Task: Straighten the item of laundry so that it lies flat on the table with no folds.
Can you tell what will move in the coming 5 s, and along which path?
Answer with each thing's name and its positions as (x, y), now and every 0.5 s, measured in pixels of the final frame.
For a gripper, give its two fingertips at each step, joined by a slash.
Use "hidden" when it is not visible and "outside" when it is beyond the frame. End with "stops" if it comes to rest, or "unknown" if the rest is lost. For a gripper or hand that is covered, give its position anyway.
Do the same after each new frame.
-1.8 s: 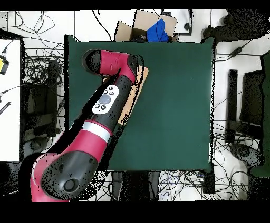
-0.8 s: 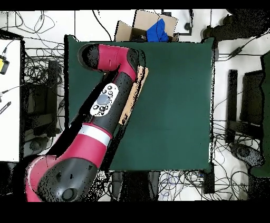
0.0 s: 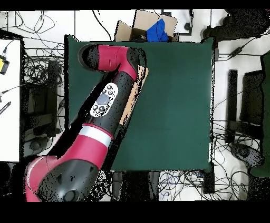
tan towel: (124, 92) (124, 92) (124, 92) (124, 92) (123, 93) (122, 93) (123, 93) (124, 93) (125, 93) (128, 92) (131, 90)
gripper: (126, 56)/(133, 61) (122, 59)/(129, 64) (120, 62)/(126, 67) (117, 67)/(123, 72) (112, 70)/(118, 74) (114, 75)/(120, 78) (115, 75)/(121, 78) (117, 75)/(123, 78) (120, 75)/(125, 78) (131, 72)/(137, 76) (157, 77)/(163, 81)

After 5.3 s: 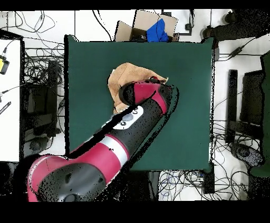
tan towel: (132, 89) (132, 89) (132, 89) (132, 89) (132, 89) (132, 89) (132, 89) (132, 89) (132, 89) (133, 88) (134, 83)
gripper: (170, 83)/(176, 88) (176, 88)/(183, 92) (168, 84)/(174, 89) (165, 79)/(171, 84) (163, 75)/(170, 81) (160, 69)/(167, 76) (150, 70)/(157, 76) (144, 75)/(150, 80) (139, 74)/(145, 78) (138, 68)/(144, 72) (137, 61)/(143, 65)

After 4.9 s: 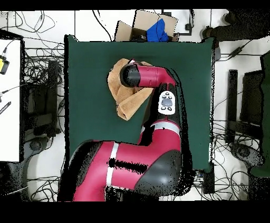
tan towel: (133, 85) (135, 78) stops
gripper: (137, 63)/(143, 67) (136, 55)/(142, 59) (133, 55)/(140, 59) (119, 66)/(126, 71) (111, 69)/(119, 73) (104, 65)/(112, 70) (100, 65)/(108, 71) (104, 68)/(111, 74) (108, 72)/(115, 77) (111, 76)/(118, 81) (115, 77)/(121, 82)

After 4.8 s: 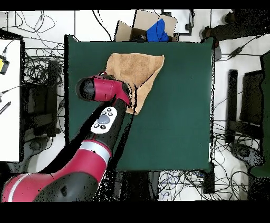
tan towel: (133, 78) (134, 77) (134, 76) (135, 75) (134, 75) (133, 74) (128, 71) (122, 72) (120, 73) (119, 75) (118, 76)
gripper: (114, 77)/(120, 82) (116, 75)/(122, 80) (119, 73)/(124, 78) (119, 72)/(124, 78) (118, 71)/(123, 77) (115, 70)/(119, 76) (105, 67)/(110, 73) (100, 69)/(105, 76) (99, 73)/(104, 79) (99, 75)/(104, 81) (99, 77)/(103, 83)

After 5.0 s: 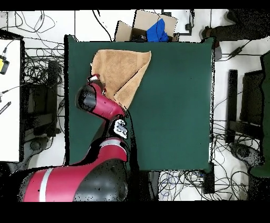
tan towel: (118, 76) (117, 79) (114, 81) (112, 85) (109, 88) (108, 90) (108, 89) (108, 88) stops
gripper: (99, 77)/(103, 83) (99, 80)/(103, 87) (99, 84)/(103, 91) (98, 90)/(101, 97) (96, 97)/(100, 103) (96, 97)/(100, 104) (95, 97)/(100, 103) (97, 92)/(102, 98) (100, 79)/(105, 86) (98, 74)/(103, 81) (93, 69)/(99, 76)

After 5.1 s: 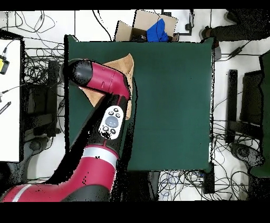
gripper: (93, 67)/(99, 74) (101, 62)/(107, 70) (109, 68)/(115, 74) (112, 66)/(119, 72) (116, 68)/(123, 73) (119, 70)/(125, 76) (119, 69)/(124, 75) (111, 73)/(117, 79) (102, 77)/(108, 83) (99, 79)/(104, 85) (100, 79)/(105, 85)

